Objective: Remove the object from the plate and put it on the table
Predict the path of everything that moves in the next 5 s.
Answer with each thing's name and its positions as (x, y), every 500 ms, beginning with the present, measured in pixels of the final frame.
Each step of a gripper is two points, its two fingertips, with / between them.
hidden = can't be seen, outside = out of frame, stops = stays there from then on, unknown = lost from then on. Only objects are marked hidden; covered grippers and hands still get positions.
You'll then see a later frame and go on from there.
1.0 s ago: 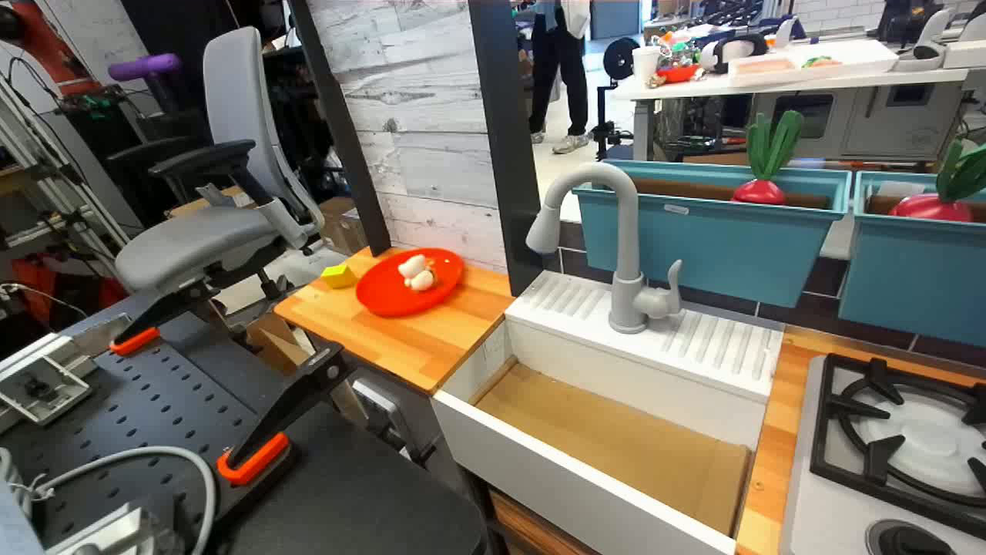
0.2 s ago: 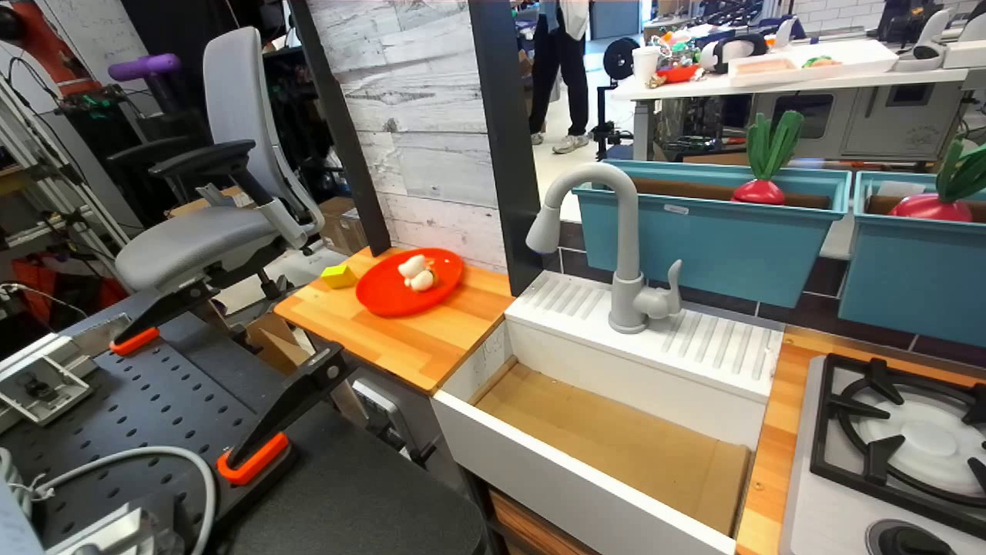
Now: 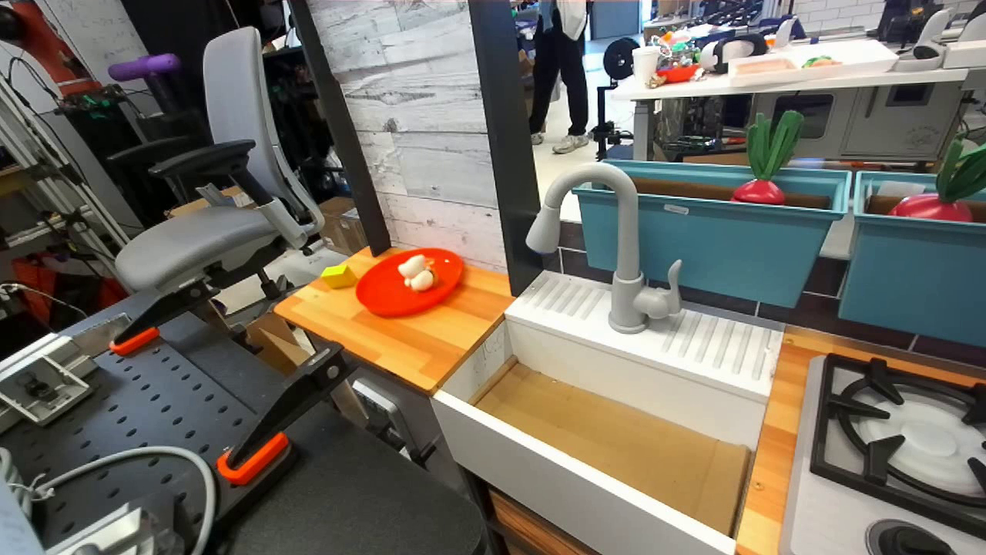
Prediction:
small white plush toy: (417, 273) (417, 273) (417, 273) (417, 273) (417, 273) (417, 273) (417, 273) (413, 267) (401, 252) (413, 281) (425, 306)
black two-finger robot gripper: outside outside outside outside (386, 256)/(406, 243) (411, 268)/(424, 251) (432, 279)/(439, 259) (422, 278)/(428, 262) (409, 265)/(414, 253) (424, 296)/(431, 281) (439, 322)/(447, 305)

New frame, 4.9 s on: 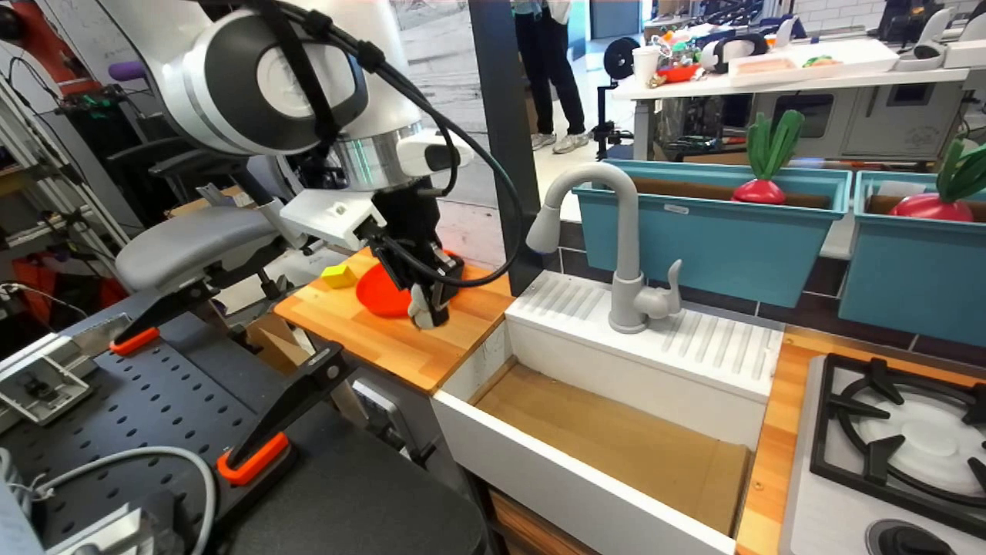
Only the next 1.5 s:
small white plush toy: (424, 305) (432, 309) (440, 314) (448, 318)
black two-finger robot gripper: (437, 322)/(445, 305) (448, 324)/(457, 303) (459, 325)/(469, 300) (468, 327)/(481, 298)

